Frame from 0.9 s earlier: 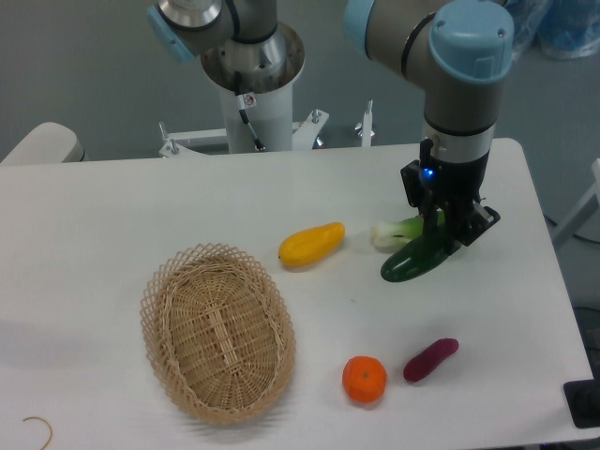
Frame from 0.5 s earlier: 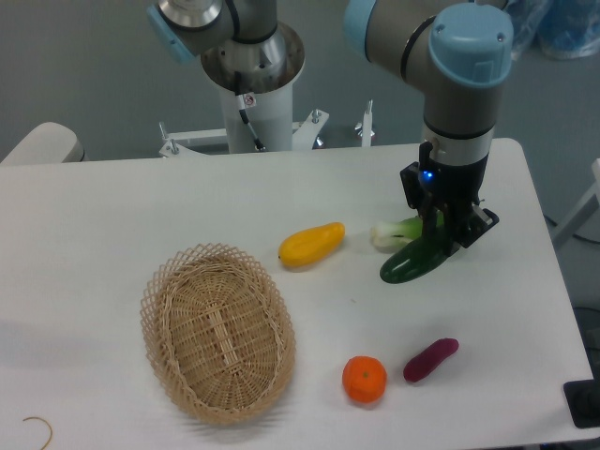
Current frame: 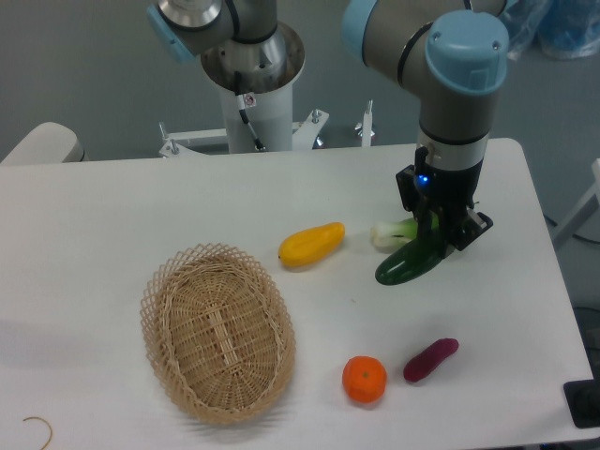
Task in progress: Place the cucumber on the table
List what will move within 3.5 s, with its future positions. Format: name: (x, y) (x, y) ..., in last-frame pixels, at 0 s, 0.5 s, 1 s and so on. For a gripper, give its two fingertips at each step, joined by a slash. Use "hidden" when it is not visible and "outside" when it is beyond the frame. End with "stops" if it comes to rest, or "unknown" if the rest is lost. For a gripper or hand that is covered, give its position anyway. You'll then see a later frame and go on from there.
dark green cucumber: (415, 261) (412, 271) (416, 297) (401, 306) (389, 304) (378, 302) stops
gripper: (444, 251)/(426, 237) (440, 263)/(423, 249) (445, 290)/(425, 281) (421, 297)/(402, 289) (400, 296)/(381, 288) (410, 307)/(367, 286) (440, 320)/(388, 298) (498, 274)/(446, 243)

